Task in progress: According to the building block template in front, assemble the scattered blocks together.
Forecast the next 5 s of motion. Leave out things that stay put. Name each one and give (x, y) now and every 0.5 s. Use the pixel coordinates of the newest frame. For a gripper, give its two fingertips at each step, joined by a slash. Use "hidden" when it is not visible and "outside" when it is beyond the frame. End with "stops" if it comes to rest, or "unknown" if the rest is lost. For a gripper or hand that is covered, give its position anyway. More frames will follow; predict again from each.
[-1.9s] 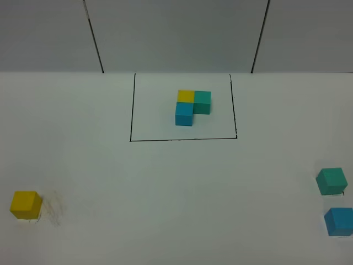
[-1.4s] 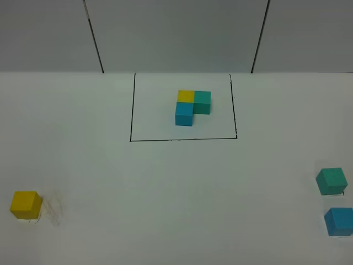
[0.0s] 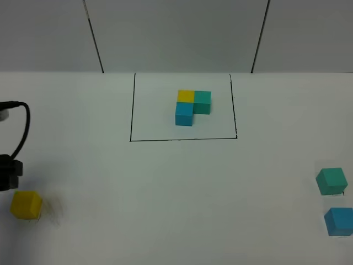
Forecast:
yellow cube: (26, 205) (26, 205) (26, 205) (75, 183) (142, 172) (185, 189) (184, 199) stops
left gripper: (14, 185)/(8, 160) (34, 202)/(29, 178) (35, 203)/(32, 181) (82, 187)/(77, 168) (147, 182)/(142, 163) (189, 200)/(189, 181) (191, 207)/(186, 192) (188, 192)/(172, 185) (108, 108)/(91, 112) outside outside

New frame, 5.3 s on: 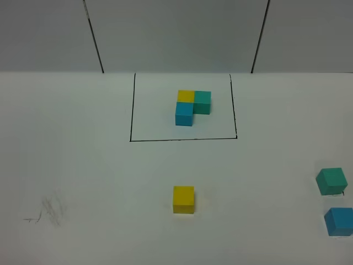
right gripper: outside outside outside outside outside outside outside (336, 166)/(329, 138) (322, 181)/(316, 154) (312, 188)/(307, 164) (319, 188)/(314, 164)

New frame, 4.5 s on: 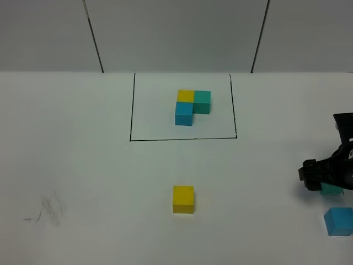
green cube: (332, 181) (332, 181) (332, 181) (330, 180) (302, 155) (241, 178) (207, 193) (204, 194) (207, 196) (210, 194) (209, 197)
right gripper: (312, 188)/(307, 164) (318, 188)/(313, 164) (324, 189)/(319, 167) (327, 190)/(323, 170) (298, 167)/(310, 146) (244, 191)/(247, 170) (210, 205)/(211, 185) (207, 205)/(209, 186) (210, 207)/(211, 187) (212, 205)/(214, 186) (211, 209)/(213, 189)

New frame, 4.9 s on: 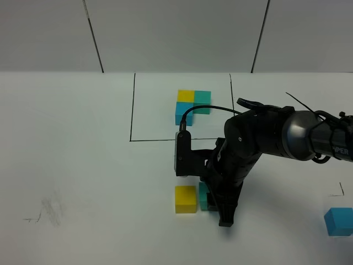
green cube: (210, 197) (205, 200) (202, 197) stops
blue cube: (340, 222) (340, 222) (340, 222) (340, 222) (340, 222) (340, 222) (340, 222) (340, 222) (339, 221) (320, 222) hidden
right gripper: (212, 208)/(214, 188) (208, 212)/(210, 192) (203, 210)/(205, 190) (215, 200)/(198, 188) (284, 193)/(272, 170) (322, 206)/(315, 178) (328, 225)/(323, 198) (321, 231)/(317, 206) (333, 231)/(327, 207) (310, 242)/(303, 214) (265, 263)/(258, 234)

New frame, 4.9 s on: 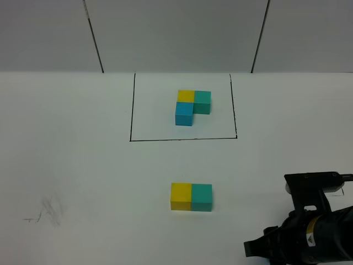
blue cube: hidden hidden (185, 233) (176, 235) (172, 233) (175, 225) (179, 220) (176, 215) stops
right gripper: (277, 262)/(269, 234) (227, 264)/(224, 237) (178, 246)/(210, 239) (158, 242)/(199, 241) (153, 237)/(192, 238) (153, 229)/(191, 231) (156, 224)/(194, 227) (154, 220)/(192, 223) (153, 218)/(191, 222) (158, 214)/(184, 209) (165, 208)/(176, 193)

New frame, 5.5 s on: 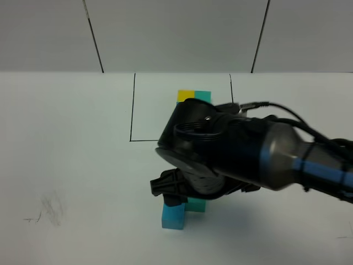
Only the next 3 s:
right gripper: (173, 203)/(167, 177) (304, 105)/(288, 77) outside outside outside outside outside

